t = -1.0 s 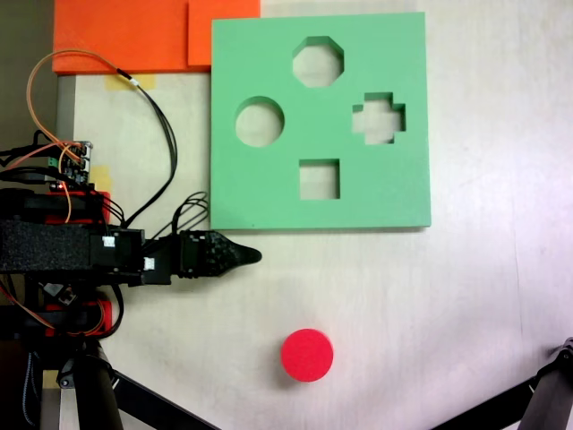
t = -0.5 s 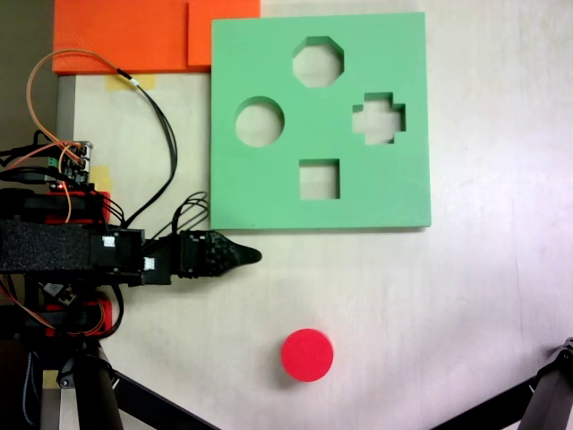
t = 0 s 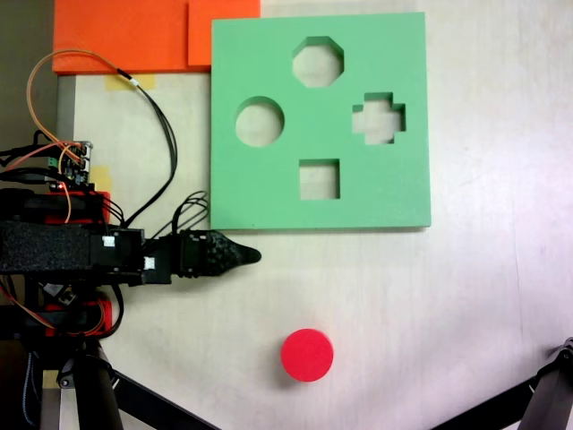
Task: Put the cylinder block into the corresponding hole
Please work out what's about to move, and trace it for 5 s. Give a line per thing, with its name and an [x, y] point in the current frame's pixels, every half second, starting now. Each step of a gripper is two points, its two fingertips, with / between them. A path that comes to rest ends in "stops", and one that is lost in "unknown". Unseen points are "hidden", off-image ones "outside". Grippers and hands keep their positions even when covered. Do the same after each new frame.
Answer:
red cylinder block: [307, 355] [307, 355] [307, 355] [307, 355] [308, 355] [316, 353] [326, 344] [330, 336] [321, 252] [309, 147] [287, 112]
gripper: [257, 257]/[222, 257] [266, 313]/[261, 276] [248, 346]/[248, 282] [282, 373]/[288, 308] [317, 388]/[321, 323] [332, 383]/[336, 324] [343, 365]/[344, 324] [343, 363]/[344, 322] [348, 323]/[349, 282] [348, 129]/[321, 112] [316, 115]/[283, 108]

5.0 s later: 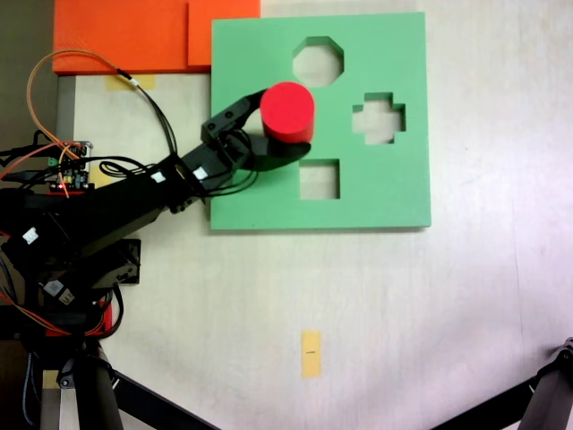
red cylinder block: [287, 112] [269, 106] [257, 101] [259, 103] [261, 108] [259, 116] stops
gripper: [316, 115]/[283, 108] [289, 106]/[255, 106] [284, 99]/[248, 103] [287, 103]/[251, 107] [288, 106]/[252, 109] [272, 123]/[231, 116] [314, 186]/[299, 171] [301, 251]/[275, 250] [258, 260]/[224, 261] stops

